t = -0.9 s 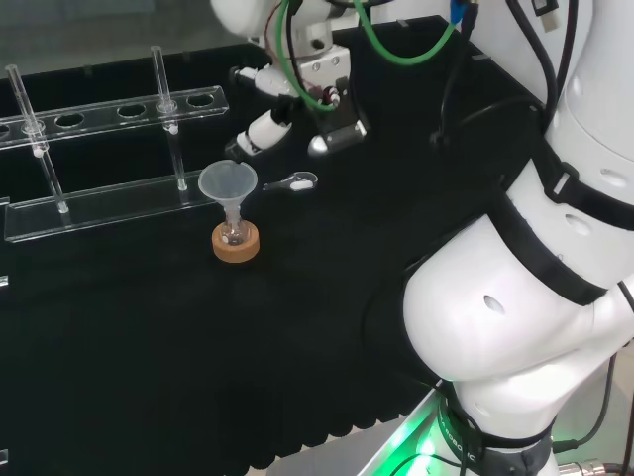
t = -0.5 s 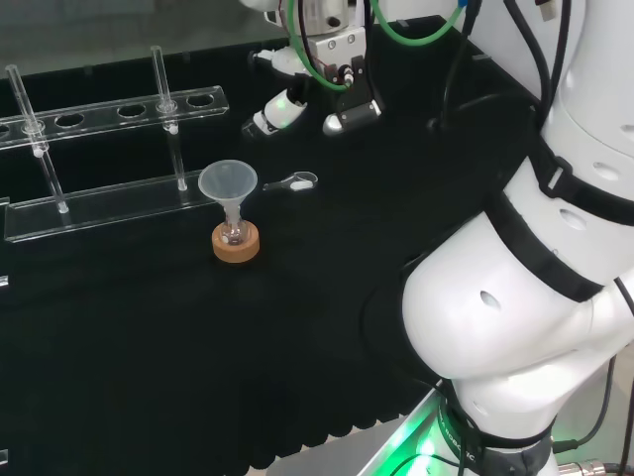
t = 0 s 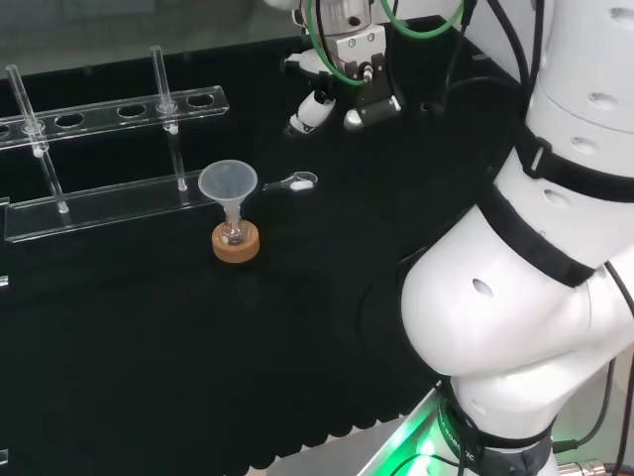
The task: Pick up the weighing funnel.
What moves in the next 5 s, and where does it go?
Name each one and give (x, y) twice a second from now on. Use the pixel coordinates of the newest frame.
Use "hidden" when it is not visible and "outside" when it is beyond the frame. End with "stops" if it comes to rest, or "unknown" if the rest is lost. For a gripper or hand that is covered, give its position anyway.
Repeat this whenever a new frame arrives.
robot's hand: (297, 104) (313, 127) (309, 152) (304, 164) (304, 172) (304, 170) (307, 175) (299, 176) (300, 180) (302, 184) (308, 187)

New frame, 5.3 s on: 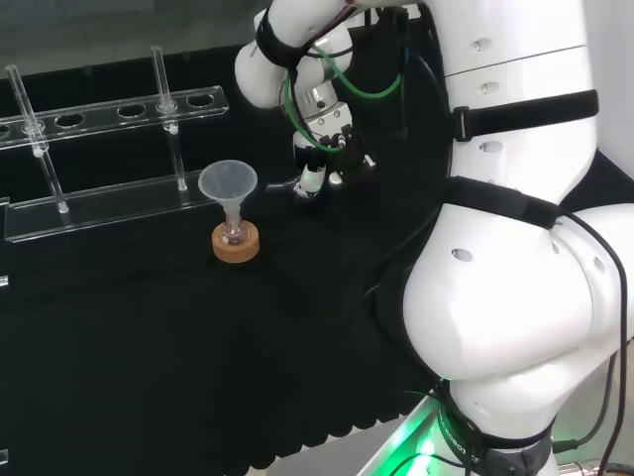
clear glass weighing funnel: (296, 184) (303, 178) (309, 173) (310, 178) (308, 183) (309, 185) (309, 186) (309, 187) (309, 187) (310, 185) (312, 172)
robot's hand: (310, 186) (315, 170) (323, 173) (324, 178) (323, 184) (325, 186) (325, 189) (322, 187) (322, 189) (325, 188) (324, 176)

